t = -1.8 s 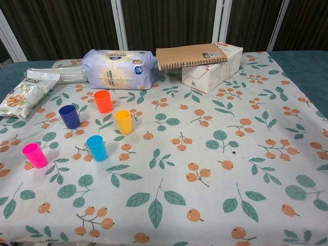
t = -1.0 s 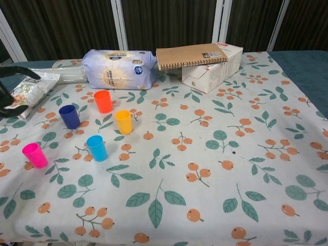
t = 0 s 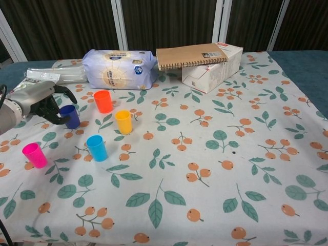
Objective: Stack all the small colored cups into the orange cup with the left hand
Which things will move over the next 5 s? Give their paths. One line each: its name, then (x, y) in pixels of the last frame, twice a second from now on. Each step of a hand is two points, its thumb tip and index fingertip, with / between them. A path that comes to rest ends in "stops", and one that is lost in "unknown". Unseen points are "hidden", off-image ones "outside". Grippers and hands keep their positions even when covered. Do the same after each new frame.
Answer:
dark blue cup: (70, 117) (73, 99) (79, 86) (93, 87) (99, 96) (103, 101) stops
yellow cup: (124, 122) (124, 122) (124, 122) (124, 122) (124, 122) (124, 122) (124, 122) (124, 122) (124, 122) (121, 108) (104, 87)
left robot hand: (70, 118)/(76, 103) (73, 100)/(78, 87) (79, 87)/(84, 75) (93, 88)/(97, 76) (100, 95)/(104, 75) (110, 105)/(116, 71) (115, 121)/(125, 93) (120, 125)/(127, 106) (123, 127)/(128, 111) (121, 112)/(124, 96) (104, 90)/(105, 75)

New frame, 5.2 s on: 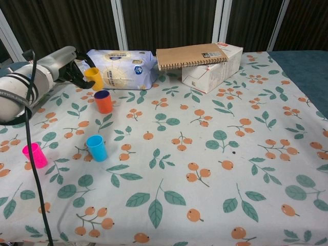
yellow cup: (94, 79) (99, 92) (103, 100) stops
light blue cup: (97, 148) (97, 148) (97, 148) (97, 148) (97, 148) (100, 148) (102, 148) (98, 117) (94, 75) (101, 82) (100, 90)
left robot hand: (94, 83)/(95, 68) (98, 94)/(99, 76) (98, 101)/(103, 67) (86, 134)/(101, 96) (92, 147)/(104, 122) (96, 153)/(106, 135) (97, 155)/(105, 136) (96, 124)/(100, 105) (93, 81)/(92, 64) (101, 86)/(99, 70) (99, 95)/(98, 79)

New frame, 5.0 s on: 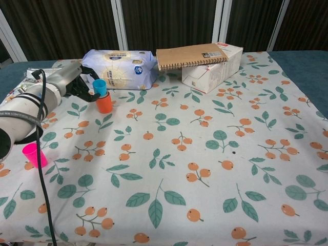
light blue cup: (100, 90) (102, 99) stops
pink cup: (35, 155) (35, 155) (35, 155) (35, 155) (35, 156) (36, 151) (57, 113) (89, 72) (97, 82) (99, 90) (102, 97)
left robot hand: (99, 95)/(98, 79) (98, 95)/(100, 62) (27, 139)/(41, 97) (32, 156)/(45, 128) (35, 162)/(46, 146) (38, 157)/(45, 145) (60, 117)/(65, 107) (93, 76)/(95, 66) (101, 84)/(101, 74) (102, 91)/(104, 77) (81, 92)/(86, 56)

